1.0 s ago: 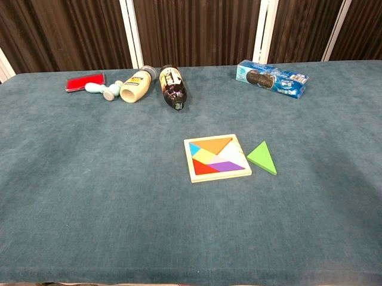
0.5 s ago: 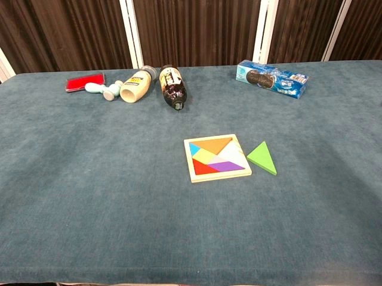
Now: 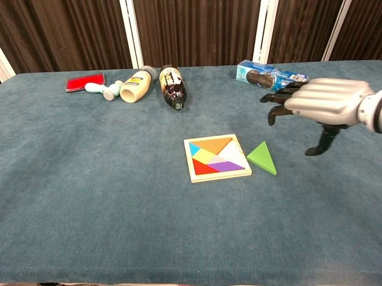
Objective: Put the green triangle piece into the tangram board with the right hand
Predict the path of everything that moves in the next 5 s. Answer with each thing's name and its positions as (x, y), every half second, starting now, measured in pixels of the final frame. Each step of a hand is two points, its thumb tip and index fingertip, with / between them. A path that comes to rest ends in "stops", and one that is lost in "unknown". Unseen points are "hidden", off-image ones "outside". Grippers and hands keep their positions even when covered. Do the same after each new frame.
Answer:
green triangle piece: (263, 158) (263, 158) (263, 158) (264, 161) (266, 153) (241, 126) (230, 139) (229, 147) (229, 150) stops
silver five-fingered robot hand: (306, 153)/(271, 124) (284, 160)/(257, 140) (276, 164)/(252, 147) (274, 166)/(256, 151) (276, 157)/(260, 143) (251, 130)/(234, 117) (239, 141)/(223, 129) (238, 148)/(221, 136) (239, 151)/(222, 140) stops

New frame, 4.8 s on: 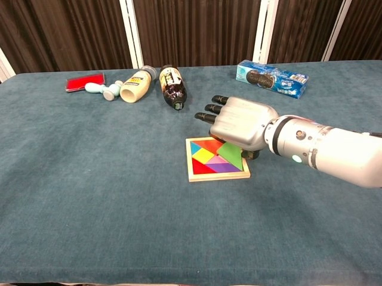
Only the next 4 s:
silver five-fingered robot hand: (242, 154)/(224, 142) (240, 151)/(222, 141) (240, 151)/(223, 141) (240, 150)/(220, 139) (247, 149)/(224, 136) (251, 151)/(227, 140) (252, 155)/(227, 144) (254, 152)/(229, 139) (262, 162)/(229, 144)

